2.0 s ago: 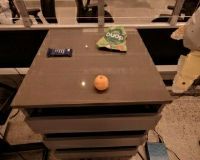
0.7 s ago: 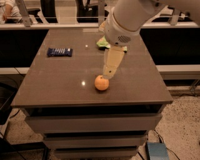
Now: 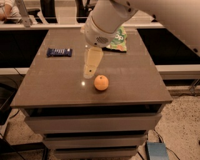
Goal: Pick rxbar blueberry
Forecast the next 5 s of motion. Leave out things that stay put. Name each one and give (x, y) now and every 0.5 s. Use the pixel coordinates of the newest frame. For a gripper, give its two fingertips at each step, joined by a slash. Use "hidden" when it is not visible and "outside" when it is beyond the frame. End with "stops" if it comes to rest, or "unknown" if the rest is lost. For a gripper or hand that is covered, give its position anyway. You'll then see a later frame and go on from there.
robot gripper: (87, 77)/(82, 31) (80, 70)/(80, 25) (74, 63)/(77, 23) (67, 55)/(73, 23) (65, 52)/(72, 24) (64, 55)/(70, 29) (61, 60)/(67, 35) (58, 59)/(64, 40) (59, 52)/(59, 49) (60, 54)/(60, 51) (59, 55)/(59, 52)

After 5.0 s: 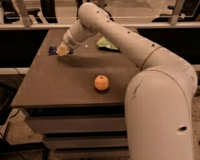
dark blue snack bar: (61, 50) (61, 50) (61, 50) (61, 50) (61, 50) (61, 50) (61, 50) (61, 50) (61, 50) (65, 47) (67, 47)
robot gripper: (59, 55)/(59, 52) (59, 49)/(60, 44) (59, 48)/(62, 39) (60, 53)/(66, 31) (60, 55)/(66, 31) (61, 55)/(65, 39) (62, 53)/(64, 48) (63, 53)/(64, 49) (63, 53)/(64, 48) (65, 45)/(65, 43) (64, 39)/(65, 37)

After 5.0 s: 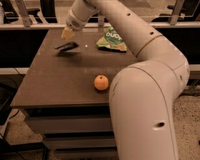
dark blue snack bar: (67, 47) (69, 54) (69, 54) (69, 54) (69, 54) (69, 54) (69, 54) (69, 54) (69, 55) (69, 56) (69, 57)
robot gripper: (64, 39)/(65, 37) (65, 37)/(65, 35) (65, 38)/(65, 36) (66, 42)/(66, 39) (63, 50)/(67, 36) (61, 58)/(67, 32) (61, 62)/(67, 35) (62, 64)/(68, 40) (62, 64)/(67, 46) (62, 62)/(66, 51) (63, 61)/(65, 54)

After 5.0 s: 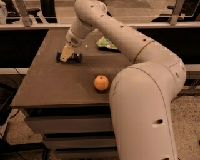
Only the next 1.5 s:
dark blue snack bar: (69, 57) (68, 55) (65, 48) (63, 44)
robot gripper: (63, 61)/(65, 54) (62, 58)/(64, 51) (59, 51)/(61, 45) (57, 48)/(59, 42)

